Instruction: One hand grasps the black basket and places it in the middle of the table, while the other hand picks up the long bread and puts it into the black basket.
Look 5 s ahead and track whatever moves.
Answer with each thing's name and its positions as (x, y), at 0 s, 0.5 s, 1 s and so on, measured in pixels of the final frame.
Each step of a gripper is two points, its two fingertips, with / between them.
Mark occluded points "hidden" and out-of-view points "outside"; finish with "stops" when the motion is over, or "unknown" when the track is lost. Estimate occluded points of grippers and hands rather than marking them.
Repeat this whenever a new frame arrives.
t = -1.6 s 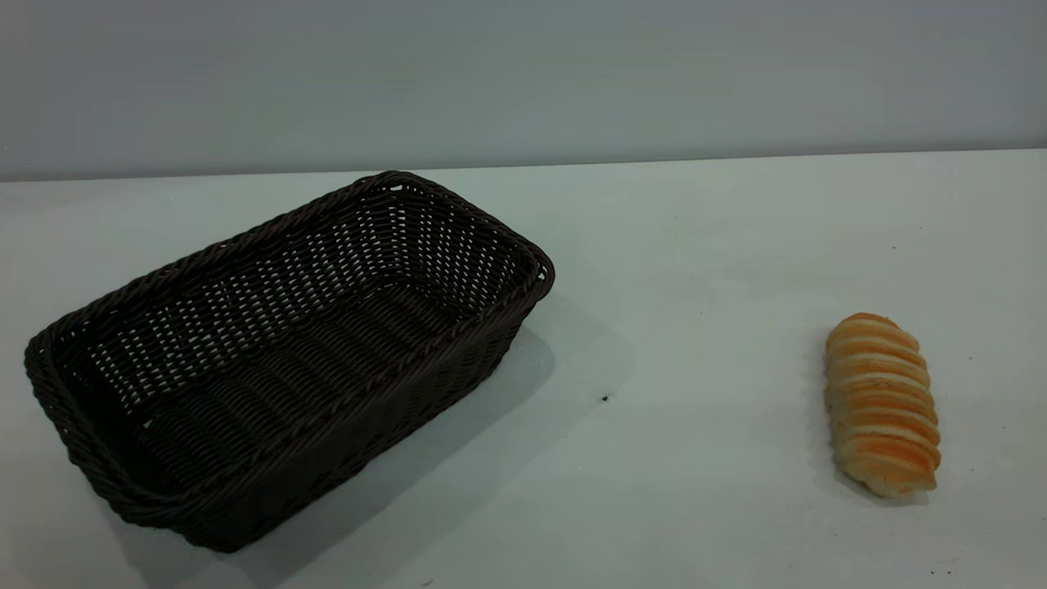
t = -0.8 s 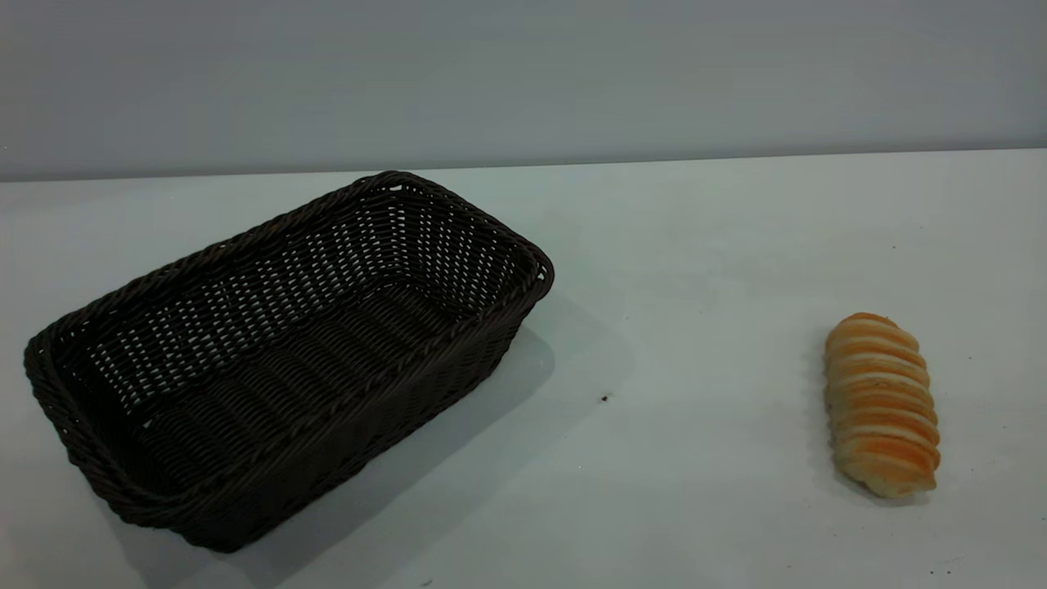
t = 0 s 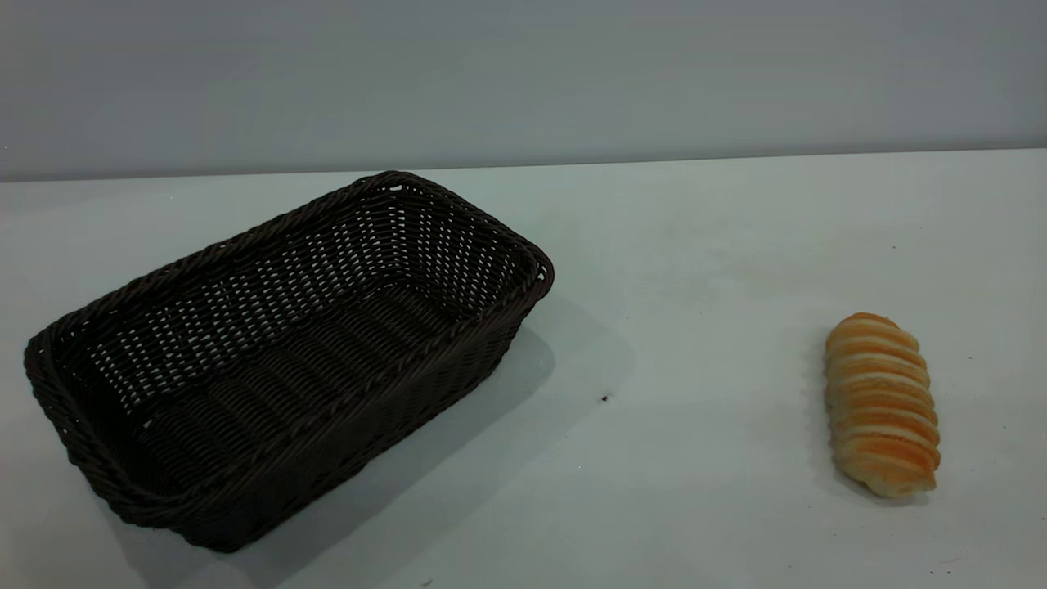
black wicker basket: (290, 357) (290, 357) (290, 357) (290, 357) (290, 357) (290, 357) (290, 357) (291, 357) (319, 349) (359, 340) (433, 362)
robot's left gripper: outside outside outside outside outside outside/(49, 377) (34, 446)/(116, 401) (87, 478)/(149, 441) (116, 424)/(135, 413) (170, 302)/(190, 300) (264, 329)/(281, 328)

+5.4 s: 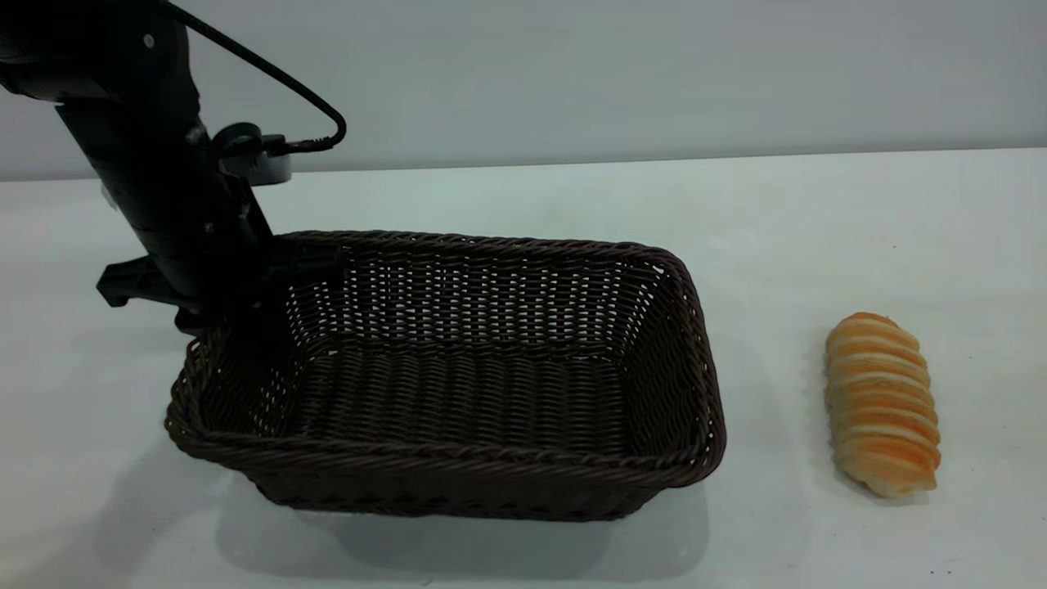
long ridged bread: (882, 404) (882, 404) (882, 404) (882, 404) (882, 404) (882, 404) (883, 406) (867, 285) (676, 229) (589, 297) (599, 406)
robot's left gripper: (271, 361)/(288, 359) (231, 354)/(306, 350) (145, 137)/(229, 131) outside outside outside outside outside outside outside outside
robot's right gripper: outside outside outside outside (954, 186)/(1009, 191) (901, 320)/(951, 324) (890, 404)/(922, 408) (905, 283)/(909, 284) (710, 202)/(713, 202) (586, 253)/(608, 253) (748, 220)/(797, 217)

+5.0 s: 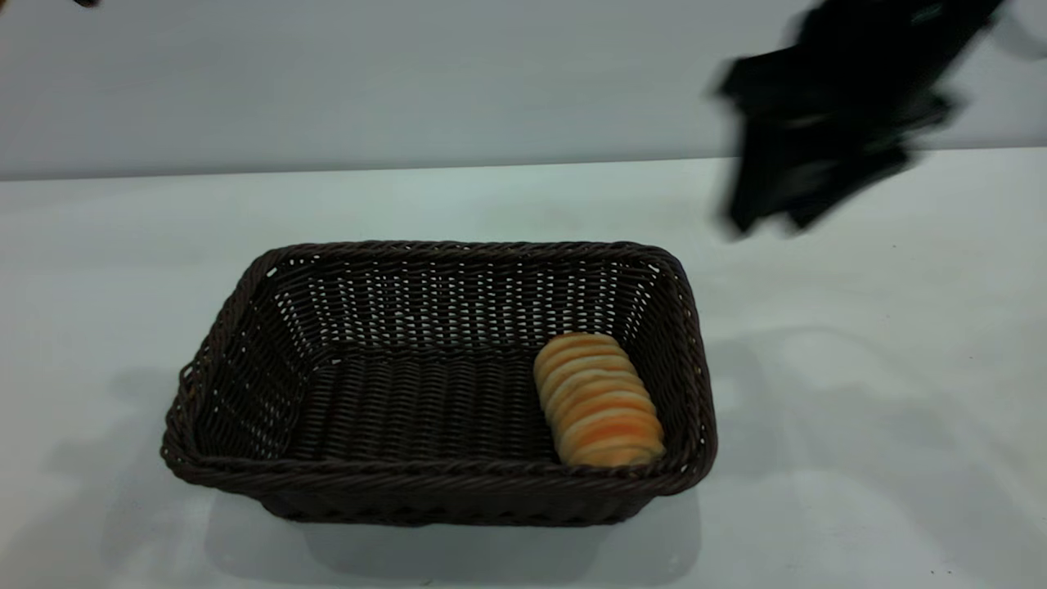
robot's right gripper: (748, 220)/(797, 217) outside outside outside outside outside outside outside outside outside outside

